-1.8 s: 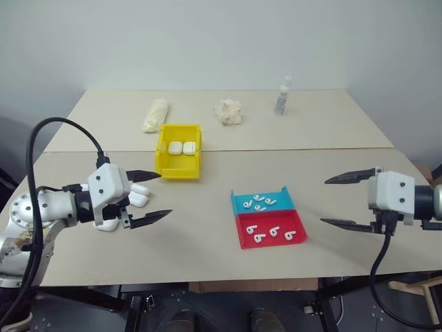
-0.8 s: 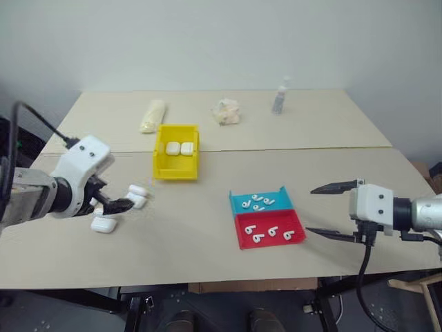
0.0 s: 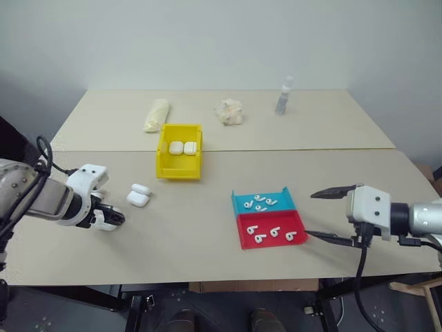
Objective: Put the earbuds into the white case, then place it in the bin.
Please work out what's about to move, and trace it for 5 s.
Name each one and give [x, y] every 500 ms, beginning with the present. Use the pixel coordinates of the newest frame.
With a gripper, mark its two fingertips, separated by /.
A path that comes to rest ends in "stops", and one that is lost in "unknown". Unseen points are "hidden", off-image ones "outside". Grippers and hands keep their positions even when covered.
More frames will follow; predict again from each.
white earbud case: [106, 219] [106, 219] [106, 219] [107, 218] [108, 217] [168, 181] [204, 186] [208, 195] [207, 198] [208, 200] [208, 201]
left gripper: [106, 196]/[125, 219] [104, 198]/[122, 220] [102, 210]/[122, 227] [102, 211]/[122, 224] [102, 213]/[121, 222] [161, 175]/[181, 194] [198, 178]/[216, 199] [202, 187]/[221, 209] [202, 189]/[220, 212] [203, 192]/[221, 214] [203, 193]/[221, 216]
right gripper: [310, 196]/[304, 231] [314, 197]/[308, 232] [314, 195]/[308, 230] [314, 194]/[307, 230] [314, 193]/[307, 229] [313, 193]/[317, 231] [295, 207]/[311, 243] [287, 217]/[298, 242] [285, 224]/[294, 244] [285, 227]/[293, 243] [285, 228]/[292, 242]

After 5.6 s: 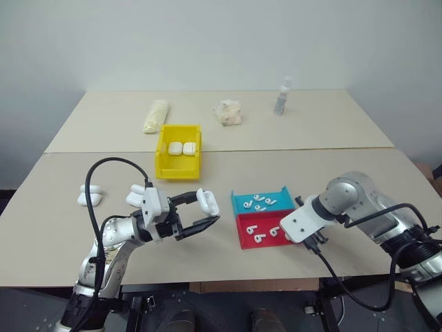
white earbud case: [208, 203] [208, 202] [219, 200] [232, 196] [234, 193] [235, 193] [235, 194] [203, 204] [199, 213] [200, 217] [201, 217]
white earbud: [290, 235] hidden hidden [269, 147] [248, 167] [239, 179] [239, 187] [206, 196] [201, 205] [202, 208] [202, 209]
left gripper: [202, 195]/[220, 217] [202, 194]/[220, 217] [213, 189]/[231, 217] [227, 183]/[245, 217] [229, 180]/[248, 216] [229, 181]/[249, 216] [230, 183]/[249, 216] [199, 194]/[214, 221] [196, 203]/[209, 228] [197, 207]/[210, 231] [197, 208]/[211, 232]
right gripper: [285, 230]/[291, 241] [286, 232]/[290, 238] [277, 191]/[278, 201] [264, 140]/[262, 155] [244, 159]/[242, 174] [236, 172]/[234, 187] [237, 175]/[235, 197] [260, 169]/[261, 186] [265, 183]/[269, 199] [263, 191]/[268, 203] [262, 192]/[267, 204]

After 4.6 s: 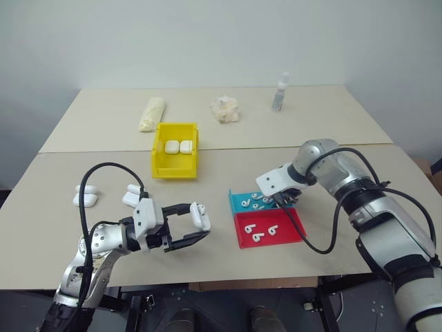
white earbud case: [200, 217] [201, 217] [202, 218] [202, 219] [202, 219] [202, 219] [204, 216] [227, 184] [247, 172] stops
white earbud: [202, 209] [202, 209] [203, 210] [204, 211] [204, 211] [204, 212] [205, 208] [229, 176] [249, 163] stops
white earbud: [270, 202] [268, 201] [266, 200] [264, 199] hidden hidden hidden [272, 154] [271, 154] [263, 165] [254, 177]
left gripper: [197, 207]/[210, 232] [198, 208]/[211, 232] [198, 208]/[211, 232] [199, 209]/[213, 233] [199, 209]/[212, 233] [199, 210]/[212, 234] [200, 206]/[214, 230] [222, 175]/[241, 202] [240, 163]/[262, 190] stops
right gripper: [262, 192]/[267, 203] [262, 192]/[267, 204] [261, 193]/[266, 204] [260, 194]/[266, 205] [260, 195]/[265, 204] [261, 196]/[264, 203] [262, 192]/[265, 199] [273, 149]/[268, 161] [273, 149]/[264, 163] [266, 160]/[258, 177] [259, 172]/[251, 192]

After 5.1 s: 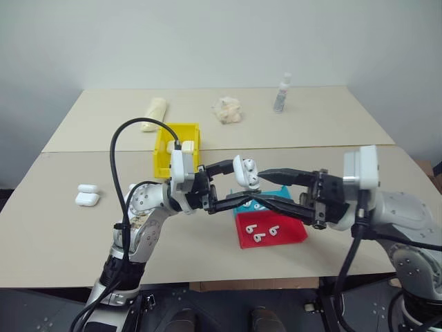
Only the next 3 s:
white earbud case: [247, 172] [245, 168] [244, 161] [219, 112] [202, 132] [185, 152] [175, 164]
left gripper: [240, 165]/[262, 192] [238, 160]/[258, 185] [237, 152]/[256, 176] [211, 104]/[230, 121] [200, 125]/[217, 146] [188, 146]/[203, 171] [181, 158]/[195, 186]
right gripper: [258, 174]/[250, 195] [260, 168]/[255, 185] [258, 164]/[256, 173] [265, 162]/[265, 165] [285, 179]/[285, 182] [305, 196]/[304, 199] [316, 207]/[316, 209]

